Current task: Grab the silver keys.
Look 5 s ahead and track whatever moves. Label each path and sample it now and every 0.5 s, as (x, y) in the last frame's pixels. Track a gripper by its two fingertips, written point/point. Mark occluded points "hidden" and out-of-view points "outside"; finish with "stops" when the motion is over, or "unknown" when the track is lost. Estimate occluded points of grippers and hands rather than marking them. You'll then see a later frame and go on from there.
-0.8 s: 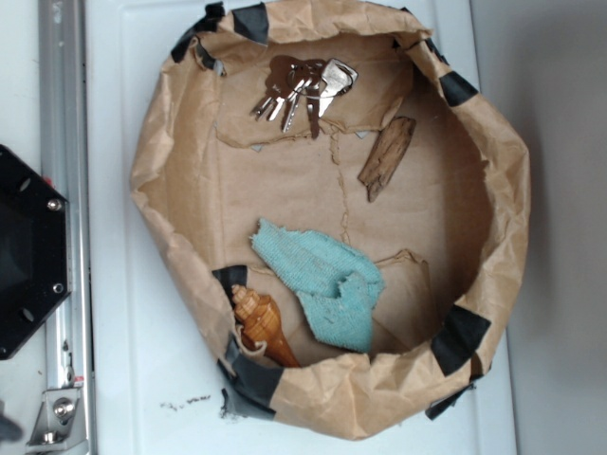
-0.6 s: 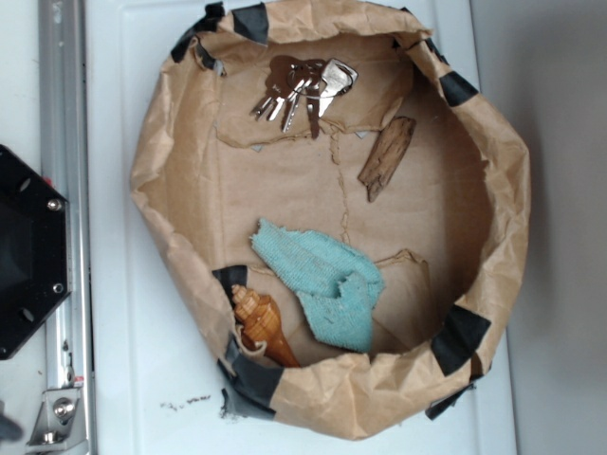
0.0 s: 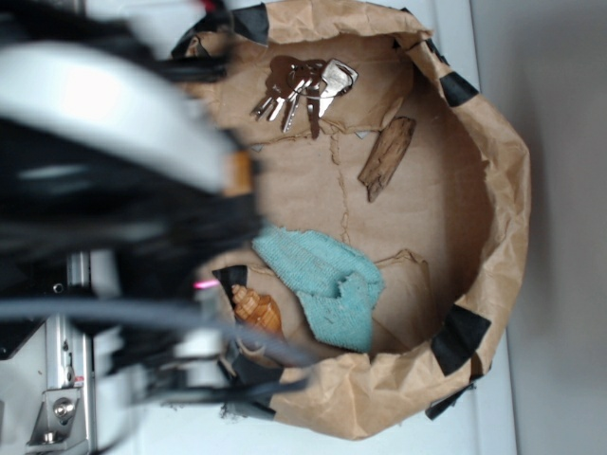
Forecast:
black robot gripper: (166, 90)/(156, 265) (262, 64)/(247, 205) (269, 76)/(256, 211) (276, 88)/(266, 217) (283, 100)/(275, 223) (302, 84)/(296, 199) (317, 68)/(311, 176) (318, 62)/(312, 167) (318, 55)/(313, 157) (317, 54)/(310, 152) (315, 57)/(304, 150)

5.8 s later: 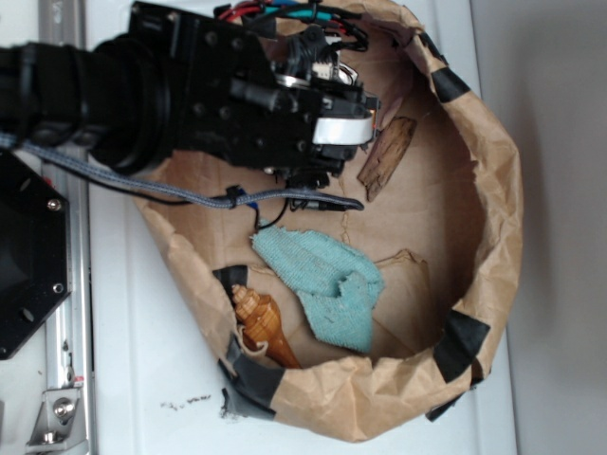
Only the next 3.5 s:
black robot gripper: (311, 62)/(296, 147) (321, 63)/(307, 144) (327, 69)/(313, 140) (325, 81)/(312, 136) (315, 95)/(307, 121) (299, 92)/(295, 109) (292, 99)/(288, 117) (313, 129)/(310, 148)

